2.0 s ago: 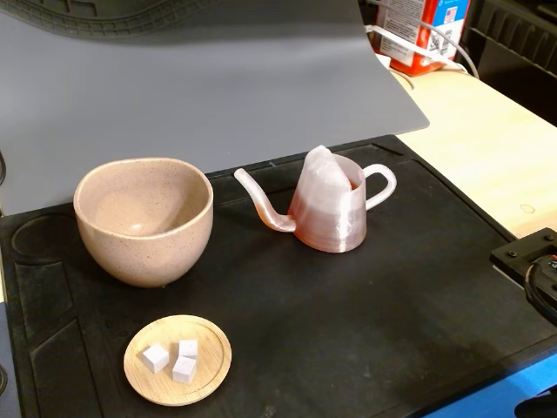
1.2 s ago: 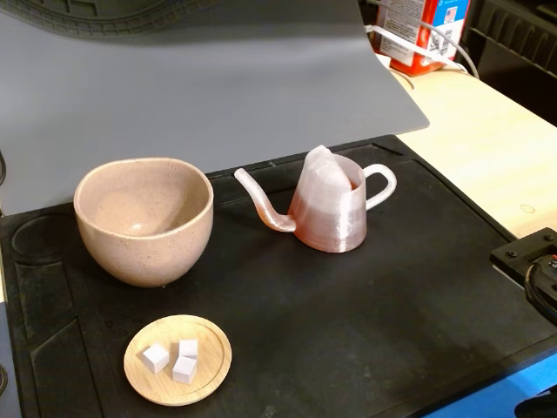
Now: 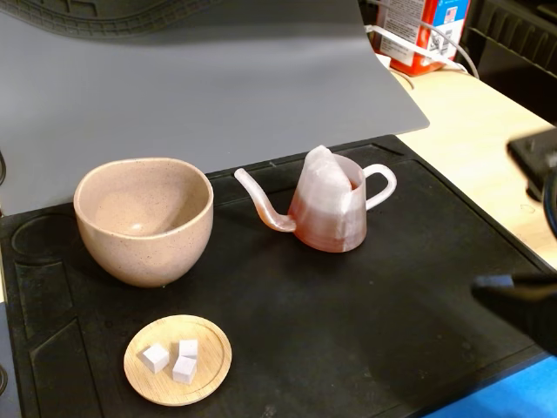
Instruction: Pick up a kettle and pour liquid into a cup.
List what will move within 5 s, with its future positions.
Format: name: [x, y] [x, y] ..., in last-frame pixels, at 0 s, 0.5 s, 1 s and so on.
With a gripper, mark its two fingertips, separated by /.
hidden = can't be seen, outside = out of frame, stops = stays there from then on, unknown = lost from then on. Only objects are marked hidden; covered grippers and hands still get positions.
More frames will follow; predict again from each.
translucent pink kettle: [326, 203] [326, 203] [326, 203] [326, 203] [326, 203] [326, 202] [326, 202] [326, 201] [324, 201] [322, 191] [319, 175]
gripper: [481, 295]/[482, 295] [424, 224]/[425, 224] [399, 186]/[399, 186] [387, 181]/[387, 181] [368, 172]/[384, 162] [372, 154]/[387, 144] [375, 152]/[391, 142] [374, 145]/[390, 136] [372, 144]/[388, 134] [360, 148]/[362, 147] [375, 137]/[378, 136]

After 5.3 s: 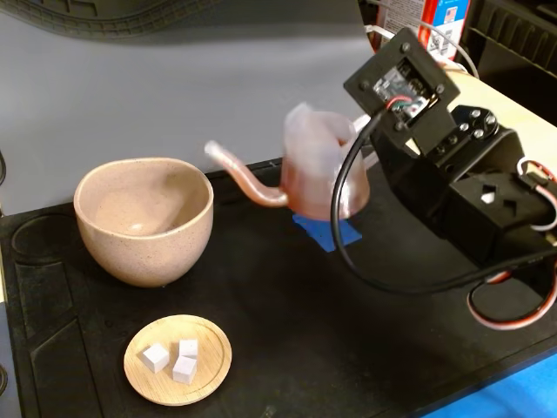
translucent pink kettle: [318, 165] [295, 147] [281, 137] [276, 133] [281, 127] [287, 115] [332, 144] [321, 195] [329, 194] [335, 191] [337, 193]
gripper: [371, 102]/[373, 100] [337, 70]/[340, 68] [320, 41]/[322, 38] [313, 43]/[315, 40] [317, 42]/[318, 40] [341, 41]/[343, 40] [377, 112]/[379, 111] [368, 153]/[370, 151] [375, 146]/[377, 145] [385, 144]/[387, 143] [384, 143]/[416, 125]

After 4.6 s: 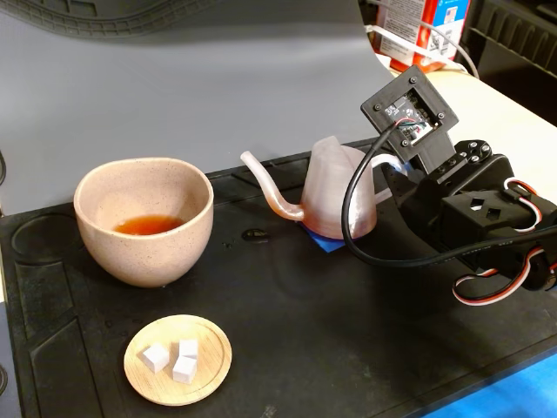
gripper: [385, 144]/[387, 143] [384, 143]/[416, 125] [377, 150]/[409, 132] [380, 159]/[412, 140] [412, 145]/[448, 126] [491, 68]/[498, 65] [530, 107]/[531, 107] [508, 297]/[509, 297] [544, 405]/[545, 405] stops

